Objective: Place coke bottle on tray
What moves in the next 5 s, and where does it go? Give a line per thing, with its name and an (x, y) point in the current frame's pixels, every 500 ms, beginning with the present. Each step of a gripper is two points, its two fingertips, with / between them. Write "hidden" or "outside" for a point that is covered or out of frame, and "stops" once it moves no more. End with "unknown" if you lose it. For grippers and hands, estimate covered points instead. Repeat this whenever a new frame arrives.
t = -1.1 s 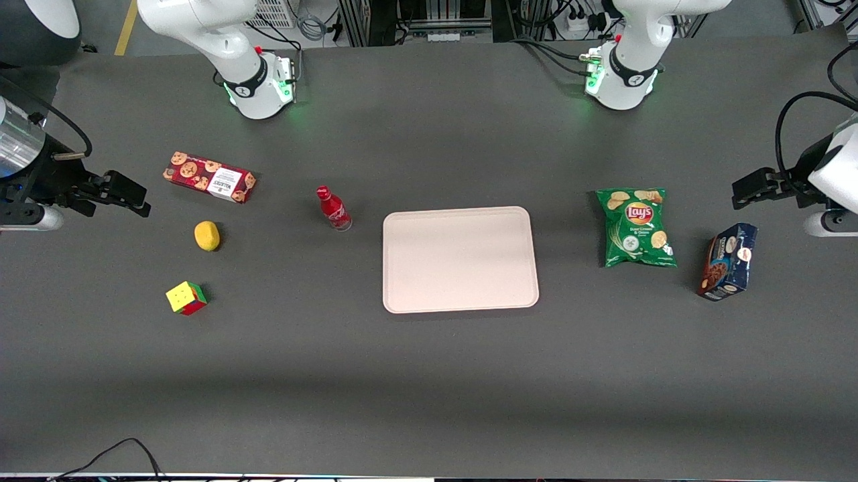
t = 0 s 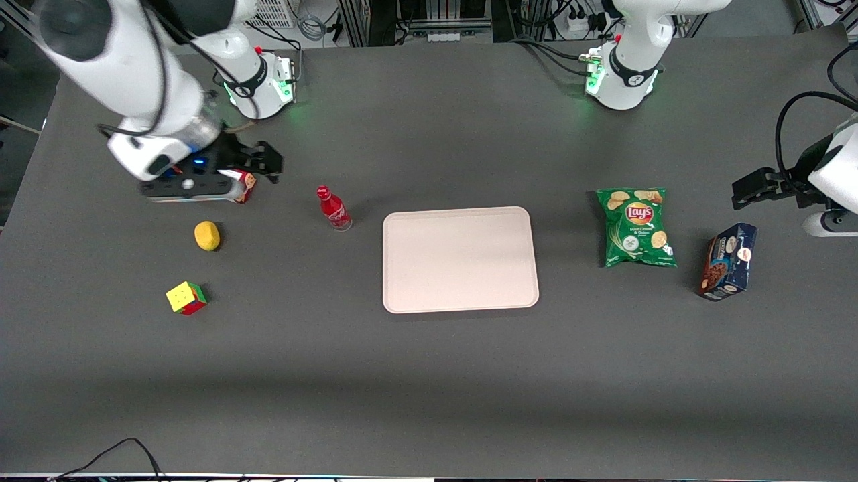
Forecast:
red coke bottle: (334, 209) (334, 209) (334, 209) (334, 209) (334, 209) (331, 204) (324, 191) (317, 178) (358, 199) (411, 240) (413, 253)
gripper: (222, 182)/(272, 180) (275, 188)/(320, 185) (299, 193)/(339, 188) (305, 194)/(342, 190) (309, 197)/(343, 193) (319, 198)/(335, 196) (313, 192)/(326, 191) (294, 156)/(311, 155) (343, 177)/(360, 176) (401, 230)/(416, 230) (403, 240)/(417, 240)

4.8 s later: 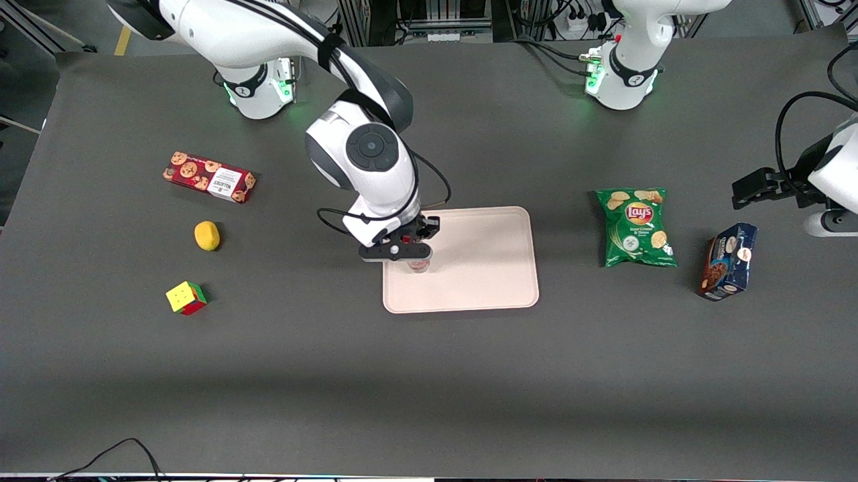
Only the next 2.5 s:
red coke bottle: (418, 253) (404, 252) stops
gripper: (405, 242)/(419, 242) (396, 242)/(410, 242) (388, 243)/(416, 243) (324, 234)/(369, 238) (175, 195)/(223, 195) (97, 196)/(144, 197)

